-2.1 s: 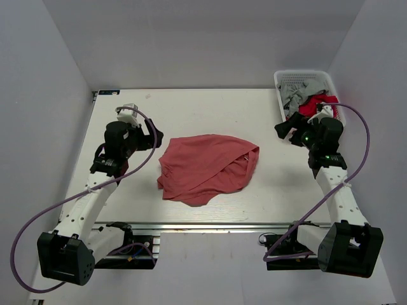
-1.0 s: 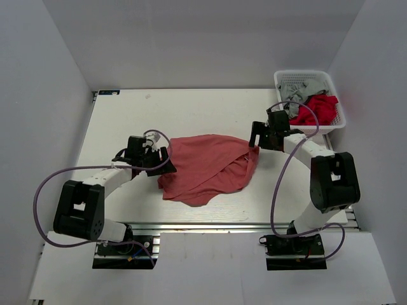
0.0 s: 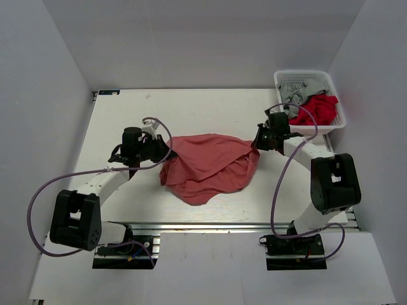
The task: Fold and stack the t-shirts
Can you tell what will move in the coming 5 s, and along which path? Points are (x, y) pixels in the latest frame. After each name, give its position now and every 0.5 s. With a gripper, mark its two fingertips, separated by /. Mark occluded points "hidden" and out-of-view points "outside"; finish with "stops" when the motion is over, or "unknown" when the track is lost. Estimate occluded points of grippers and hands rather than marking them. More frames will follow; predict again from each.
salmon-red t-shirt: (207, 166) (207, 145) (209, 96) (217, 74) (209, 89) (206, 123) (204, 154) (206, 158) (206, 151) stops
robot's left gripper: (177, 154)/(177, 154) (172, 108)/(172, 108) (150, 39)/(150, 39) (137, 23)/(137, 23) (120, 38)/(120, 38) (107, 77)/(107, 77) (125, 106)/(125, 106) (152, 102)/(152, 102) (167, 92)/(167, 92) (159, 105)/(173, 100) (156, 104)/(171, 99)
robot's right gripper: (252, 145)/(252, 145) (267, 100)/(267, 100) (302, 36)/(302, 36) (318, 12)/(318, 12) (334, 35)/(334, 35) (350, 65)/(350, 65) (312, 85)/(312, 85) (271, 83)/(271, 83) (252, 80)/(252, 80) (242, 91)/(252, 90) (242, 90)/(260, 89)

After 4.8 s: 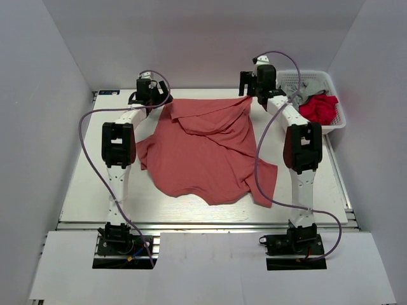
salmon-red t-shirt: (205, 151) (205, 151) (205, 151) (202, 154) (185, 139) (183, 138) (183, 138) (185, 145) (187, 159) stops
robot's left gripper: (158, 103)/(172, 98) (157, 121)/(173, 117) (161, 158)/(176, 152) (157, 128)/(171, 120) (169, 101)/(181, 96) (163, 98)/(177, 93) (152, 132)/(168, 127) (148, 159)/(164, 151) (145, 147)/(161, 140) (149, 122)/(165, 117) (155, 124)/(171, 120)
robot's right gripper: (241, 88)/(258, 87) (239, 115)/(256, 115) (229, 159)/(245, 160) (214, 189)/(229, 184) (180, 209)/(184, 197) (188, 174)/(200, 163) (215, 150)/(231, 147) (230, 167)/(246, 167) (230, 150)/(247, 150) (211, 116)/(228, 115) (214, 122)/(224, 121)

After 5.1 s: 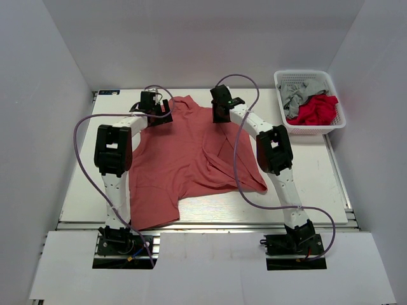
salmon-red t-shirt: (187, 160) (187, 160) (190, 157) (191, 155) stops
robot's left gripper: (154, 124)/(171, 120) (153, 124)/(169, 120) (152, 124)/(169, 120) (152, 124)/(168, 121) (152, 124)/(168, 121) (156, 136)/(172, 132) (154, 135)/(170, 131) (150, 128)/(166, 124) (149, 123)/(165, 120) (153, 116)/(169, 114) (156, 116)/(172, 115)
robot's right gripper: (217, 121)/(222, 121) (227, 123)/(227, 123) (257, 115)/(257, 115) (260, 114)/(269, 113) (240, 128)/(251, 125) (240, 154)/(250, 151) (246, 150)/(248, 149) (256, 146)/(256, 146) (277, 143)/(277, 143) (268, 142)/(277, 144) (249, 167)/(259, 165)

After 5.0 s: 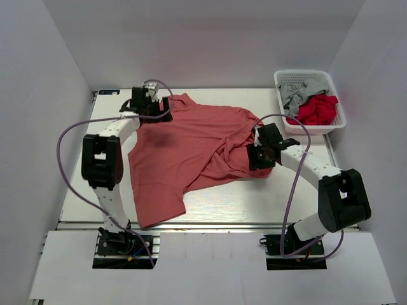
salmon-red t-shirt: (191, 153) (191, 153) (191, 151) (190, 146) (190, 142) stops
robot's left gripper: (156, 120)/(172, 119) (159, 150)/(176, 149) (158, 146)/(175, 144) (158, 132)/(174, 130) stops
robot's right gripper: (250, 169)/(260, 167) (255, 180)/(265, 177) (266, 178)/(268, 177) (266, 166)/(266, 166) (246, 163)/(253, 161) (238, 169)/(245, 165) (249, 167)/(249, 167) (261, 179)/(274, 181) (250, 171)/(262, 171) (251, 175)/(259, 173) (252, 174)/(256, 173)

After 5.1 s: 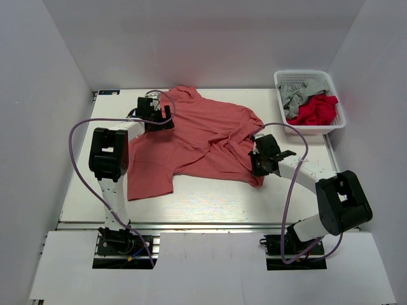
salmon-red t-shirt: (191, 142) (193, 138) (195, 136) (196, 136) (196, 136) (196, 136) (196, 132) (197, 121) (193, 111) (188, 131) (183, 164)
robot's left gripper: (158, 129)/(174, 126) (159, 126)/(175, 123) (162, 121)/(178, 118) (138, 142)/(156, 133) (132, 192)/(146, 181) (139, 191)/(142, 188) (144, 177)/(144, 177) (114, 99)/(114, 99) (73, 40)/(73, 40) outside outside
robot's right gripper: (253, 173)/(254, 173) (263, 163)/(263, 163) (266, 170)/(266, 170) (259, 163)/(259, 163) (259, 162)/(259, 162) (260, 161)/(260, 161) (261, 159)/(261, 159) (277, 115)/(277, 115) (313, 80)/(313, 80) (370, 86)/(370, 86) (388, 126)/(388, 126)

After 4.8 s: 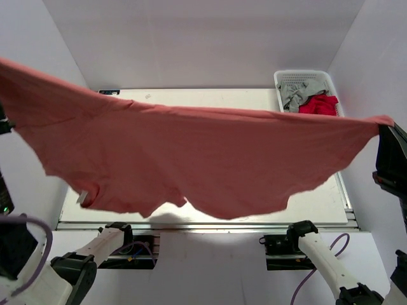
salmon-red t-shirt: (181, 156) (186, 176) (192, 154) (200, 138) (201, 137) (201, 139) (200, 140) (200, 144) (200, 150) (199, 154) (199, 154)
robot's left gripper: outside (11, 49)/(11, 49) (96, 50)/(96, 50) (123, 60)/(123, 60) (136, 63)/(136, 63) (152, 61)/(152, 61) (157, 73)/(157, 73) (150, 89)/(150, 89) (146, 114)/(146, 114) (149, 139)/(149, 139) (135, 151)/(154, 144)
robot's right gripper: (386, 114)/(386, 114) (360, 117)/(360, 117) (315, 104)/(315, 104) (299, 104)/(299, 104) (287, 93)/(287, 93) (275, 82)/(275, 82) (272, 84)/(272, 84) (274, 91)/(274, 91) (276, 104)/(276, 104) (275, 121)/(275, 121) (270, 128)/(285, 130)

